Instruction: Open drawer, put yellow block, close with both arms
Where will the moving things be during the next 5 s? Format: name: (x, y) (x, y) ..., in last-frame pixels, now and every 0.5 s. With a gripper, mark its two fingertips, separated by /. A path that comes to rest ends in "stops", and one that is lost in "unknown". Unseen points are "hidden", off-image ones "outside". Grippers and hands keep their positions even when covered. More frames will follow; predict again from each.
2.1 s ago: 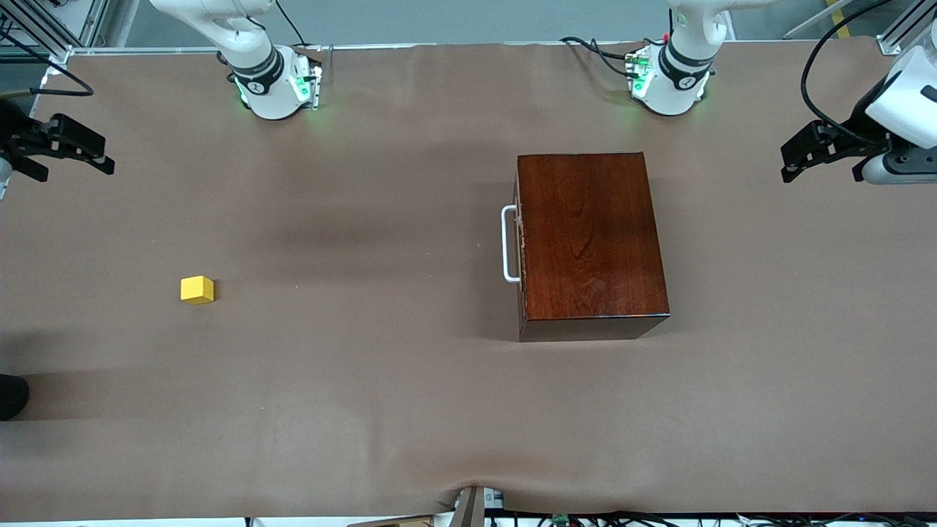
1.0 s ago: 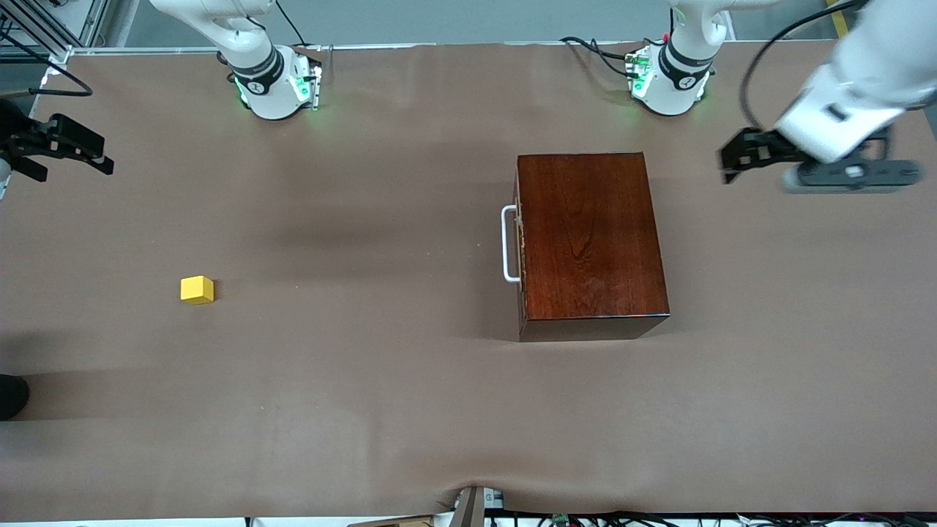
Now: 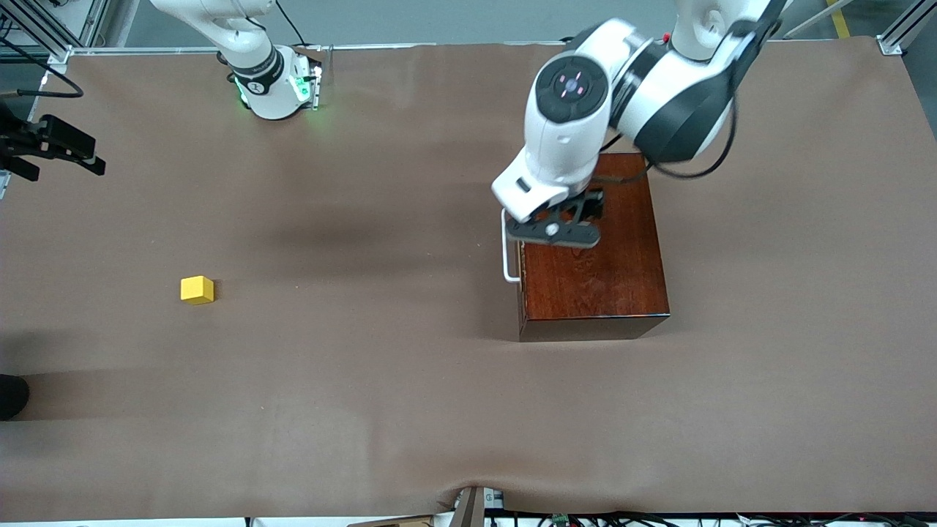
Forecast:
wooden drawer with white handle: (578, 244) (578, 244) (578, 244) (578, 244) (577, 244) (571, 244) (543, 244) (525, 244) stops
robot's left gripper: (525, 214)/(577, 219) (462, 232)/(510, 237) (463, 242)/(505, 242) (472, 249)/(513, 244) (467, 252)/(507, 247) (460, 258)/(500, 251) (429, 264)/(469, 254) (411, 267)/(451, 255) stops
robot's right gripper: (40, 175)/(102, 169) (37, 175)/(98, 170) (37, 175)/(98, 170) (36, 175)/(98, 170) (32, 175)/(93, 170) (32, 175)/(93, 170) (31, 175)/(92, 170) (28, 179)/(89, 175) (23, 204)/(77, 206) (47, 238)/(98, 241) (91, 283)/(136, 286)

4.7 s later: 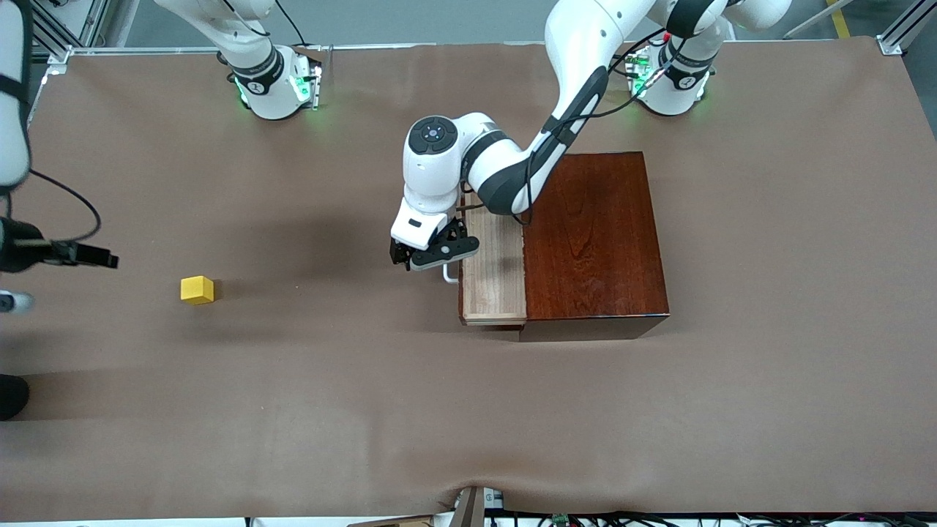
yellow block: (198, 290) (198, 290) (198, 290) (198, 290) (198, 290) (195, 291) (196, 280) (202, 270) (227, 255) (291, 235) (369, 219)
robot's left gripper: (407, 267)/(447, 255) (408, 267)/(447, 255) (408, 267)/(447, 255) (408, 266)/(447, 254) (408, 260)/(448, 250) (408, 257)/(449, 248) (410, 238)/(452, 231) (462, 242)/(513, 236) (605, 245)/(665, 240) (750, 236)/(818, 236) (804, 219)/(871, 219)
robot's right gripper: (64, 259)/(113, 262) (111, 294)/(154, 297) (150, 298)/(189, 300) (166, 299)/(203, 297) (169, 292)/(204, 289) (179, 291)/(200, 289) (174, 284)/(196, 283) (189, 269)/(212, 271) (205, 253)/(227, 259) (282, 224)/(306, 237) (364, 203)/(384, 222)

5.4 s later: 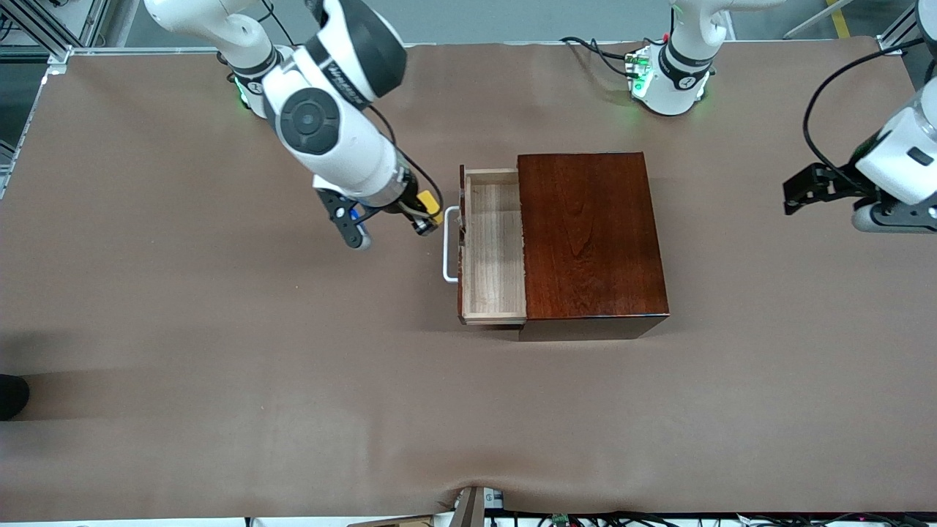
yellow block: (426, 208) (451, 216) (476, 223) (492, 229) (491, 231) (490, 233) (489, 233) (489, 233) (489, 233) hidden (489, 233)
robot's left gripper: (788, 210)/(853, 212) (773, 207)/(837, 211) (782, 191)/(847, 195) (780, 185)/(845, 188) (764, 184)/(828, 189) (755, 202)/(819, 208) (737, 209)/(799, 216) (638, 213)/(694, 219) (493, 233)/(542, 223) (423, 259)/(465, 241) (392, 258)/(427, 238)
robot's right gripper: (416, 201)/(431, 224) (473, 210)/(480, 235) (490, 211)/(495, 235) (488, 220)/(492, 244) (486, 218)/(491, 248) (479, 205)/(487, 246) (422, 211)/(428, 261) (348, 211)/(363, 261) (268, 205)/(297, 250) (176, 188)/(221, 218) (128, 178)/(185, 189)

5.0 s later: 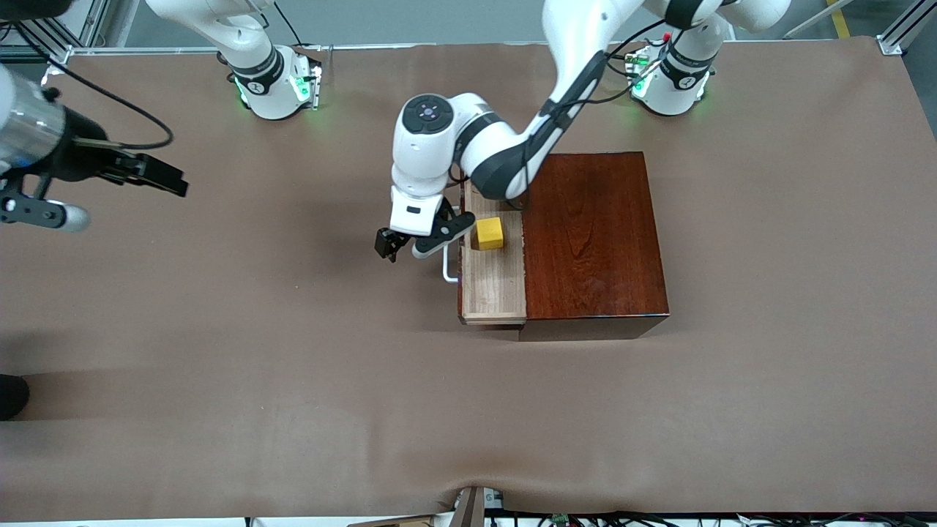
wooden drawer with white handle: (520, 244) (520, 244) (539, 243) (577, 244) stops
robot's left gripper: (391, 259)/(426, 238) (409, 272)/(437, 245) (431, 272)/(457, 242) (479, 276)/(500, 241) (477, 274)/(498, 239) (456, 240)/(489, 207) (551, 209)/(601, 183) (695, 182)/(755, 170) (798, 184)/(858, 178) (817, 186)/(884, 186) (830, 191)/(898, 195)
robot's right gripper: (126, 178)/(183, 189) (105, 178)/(164, 176) (49, 174)/(111, 174) (40, 173)/(102, 171) (54, 169)/(116, 165) stops

